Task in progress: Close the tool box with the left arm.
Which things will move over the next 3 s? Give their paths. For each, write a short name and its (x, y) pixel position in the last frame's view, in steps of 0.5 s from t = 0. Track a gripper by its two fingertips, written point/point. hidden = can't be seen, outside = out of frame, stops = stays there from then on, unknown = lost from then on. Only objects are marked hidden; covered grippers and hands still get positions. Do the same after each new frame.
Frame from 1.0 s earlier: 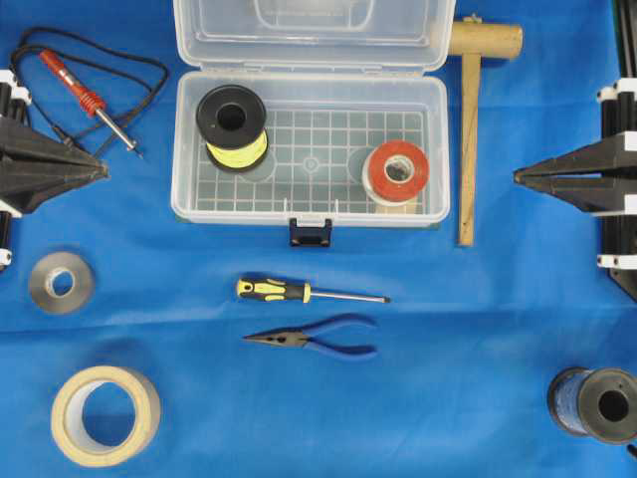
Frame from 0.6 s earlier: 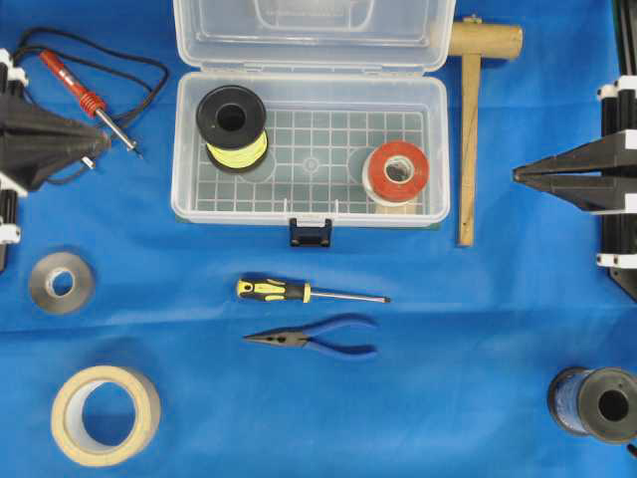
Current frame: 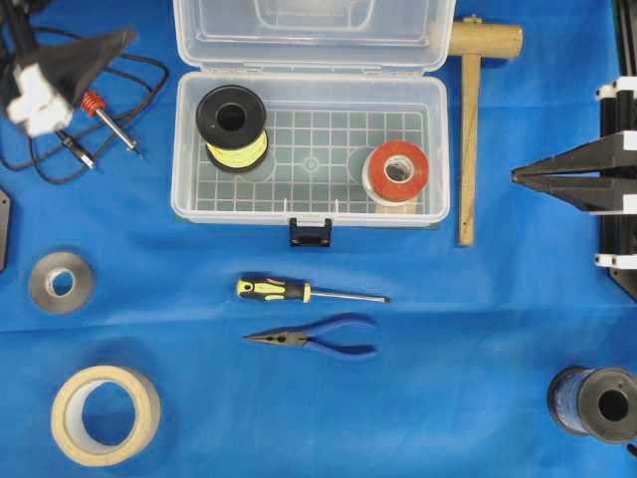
clear plastic tool box lid: (315, 2) (315, 2) (315, 2) (315, 5) (314, 30) (313, 71) (313, 112)
robot's left gripper: outside/(137, 42) outside outside outside outside/(266, 13) (226, 72)/(245, 145) (210, 183)/(220, 257)
robot's right gripper: (565, 160)/(564, 146) (560, 157)/(559, 143) (556, 160)/(555, 146) (551, 157)/(551, 143) stops

